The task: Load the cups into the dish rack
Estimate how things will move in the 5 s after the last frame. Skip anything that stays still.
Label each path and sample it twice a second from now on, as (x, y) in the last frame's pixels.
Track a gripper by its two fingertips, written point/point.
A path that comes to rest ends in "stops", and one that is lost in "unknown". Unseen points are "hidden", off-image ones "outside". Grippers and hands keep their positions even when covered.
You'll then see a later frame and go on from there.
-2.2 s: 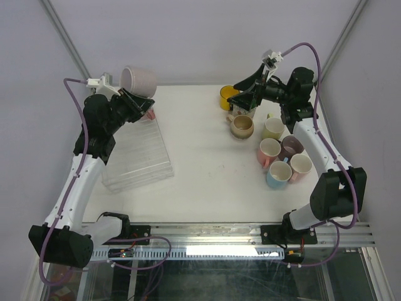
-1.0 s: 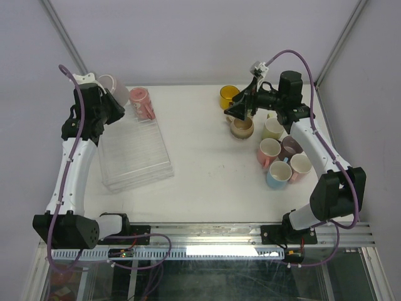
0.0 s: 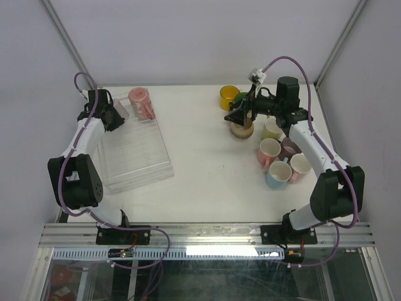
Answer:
robot's left gripper: (119, 124)/(121, 123) (120, 122)/(122, 121) (123, 120)/(126, 119) (125, 119)/(127, 118) (126, 119)/(128, 118) (126, 119)/(129, 117) (126, 121)/(133, 118) (120, 113)/(131, 108) (101, 112)/(102, 110) (101, 116)/(101, 116) (108, 117)/(108, 117)

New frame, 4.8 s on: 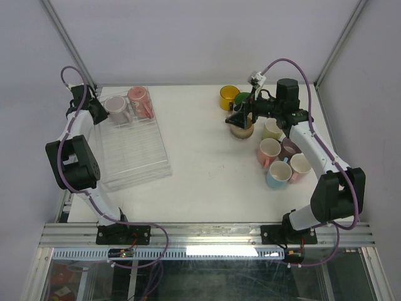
light yellow-green mug: (273, 128) (273, 128) (273, 128) (273, 128) (273, 128) (273, 128) (273, 128) (273, 128) (273, 128) (272, 127) (273, 119)
robot's left gripper: (106, 117)/(106, 117) (112, 116)/(112, 116) (109, 119)/(111, 117) (99, 110)/(111, 102) (124, 105)/(138, 96) (126, 84)/(144, 81) (140, 84)/(152, 80) (147, 85)/(157, 80) (151, 87)/(160, 81) stops
robot's right gripper: (225, 120)/(233, 109) (225, 120)/(233, 109) (226, 121)/(233, 110) (226, 118)/(234, 105) (228, 111)/(237, 96) (241, 103)/(256, 88) (264, 106)/(282, 95) (277, 113)/(295, 111) (281, 120)/(289, 121) (281, 130)/(282, 130) (283, 119)/(284, 119)

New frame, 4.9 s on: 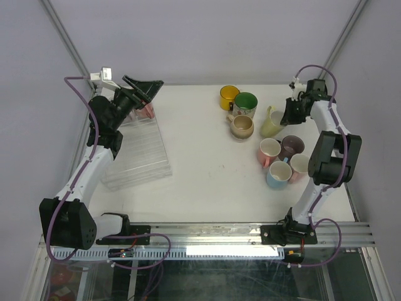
light yellow-green mug: (273, 123) (271, 92) (243, 103) (241, 97) (235, 93) (231, 94) (230, 97) (230, 99) (229, 101) (215, 92) (183, 84)
robot's left gripper: (154, 88)/(162, 81) (159, 81)/(166, 76) (167, 80)/(171, 74) (190, 92)/(192, 83) (210, 101)/(212, 92) (223, 111)/(223, 104) (231, 114)/(230, 109) (232, 115)/(231, 111) (230, 116)/(229, 114) (217, 106)/(216, 104) (191, 98)/(190, 96)
robot's right gripper: (282, 123)/(283, 123) (280, 90)/(281, 90) (251, 94)/(252, 93) (247, 87)/(247, 86) (240, 84)/(240, 82) (235, 88)/(235, 86) (233, 91)/(234, 90) (234, 92)/(234, 91) (232, 98)/(233, 87) (232, 104)/(236, 85) (232, 108)/(242, 83)

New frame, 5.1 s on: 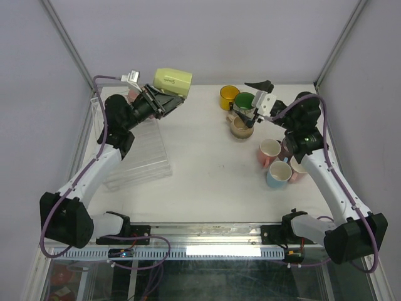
light yellow-green mug: (172, 83) (152, 97) (144, 106) (139, 113) (140, 118) (141, 122) hidden hidden hidden hidden (142, 112)
clear dish rack: (131, 140) (131, 140) (131, 140) (131, 140) (131, 140) (131, 140) (130, 138) (130, 136) (130, 135) (130, 133) (131, 131)
pink patterned mug: (140, 102) (140, 102) (140, 102) (140, 102) (141, 102) (141, 101) (141, 101) (140, 99) (140, 98) (139, 96) (138, 94)
robot's left gripper: (183, 99)/(184, 98) (161, 113)/(163, 112) (149, 119)/(151, 117) (144, 127)/(146, 126) (145, 133)/(147, 132) (145, 136)/(147, 135) (146, 133)/(149, 132) (145, 130)/(147, 130) (145, 125)/(147, 124) (143, 118)/(145, 117) (145, 119)/(147, 118)
robot's right gripper: (233, 108)/(244, 84) (236, 111)/(249, 93) (237, 115)/(250, 98) (237, 117)/(250, 100) (238, 118)/(251, 101) stops

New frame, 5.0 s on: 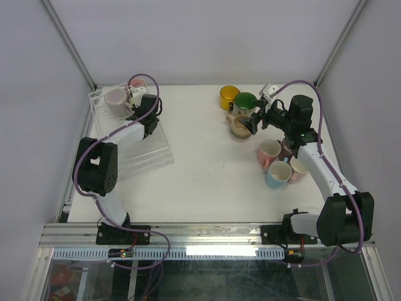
robot's left gripper: (144, 118)/(148, 117) (143, 112)/(154, 108) (140, 105)/(141, 104) (142, 119)/(142, 118) (144, 121)/(144, 121) (142, 117)/(143, 117) (142, 116)/(144, 115) (141, 117)/(142, 116) (149, 112)/(149, 112) (150, 113)/(151, 112) (138, 108)/(147, 103)

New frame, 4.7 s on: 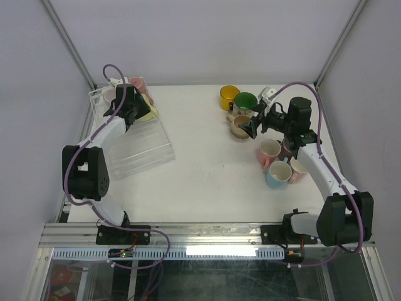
floral mug with green interior: (244, 105) (244, 105) (244, 105) (244, 105) (244, 105) (248, 105) (259, 105) (263, 81) (252, 82) (237, 96) (231, 104)
yellow mug with black handle: (229, 98) (229, 98) (229, 98) (229, 98) (229, 98) (223, 100) stops
robot's left gripper: (145, 110)/(149, 108) (129, 110)/(146, 100) (126, 108)/(142, 98) (129, 111)/(144, 100) (130, 111)/(145, 99) (133, 110)/(146, 98) (146, 104)/(156, 94) (172, 98)/(177, 87) (192, 93)/(190, 77) (215, 117)/(214, 99) (225, 127)/(225, 114)
robot's right gripper: (239, 124)/(250, 108) (237, 114)/(249, 100) (241, 96)/(256, 89) (248, 96)/(261, 94) (251, 105)/(260, 104) (257, 104)/(258, 104) (268, 105)/(269, 105) (277, 74)/(278, 74) (263, 66)/(263, 64) (240, 83)/(240, 82) (233, 93)/(233, 91)

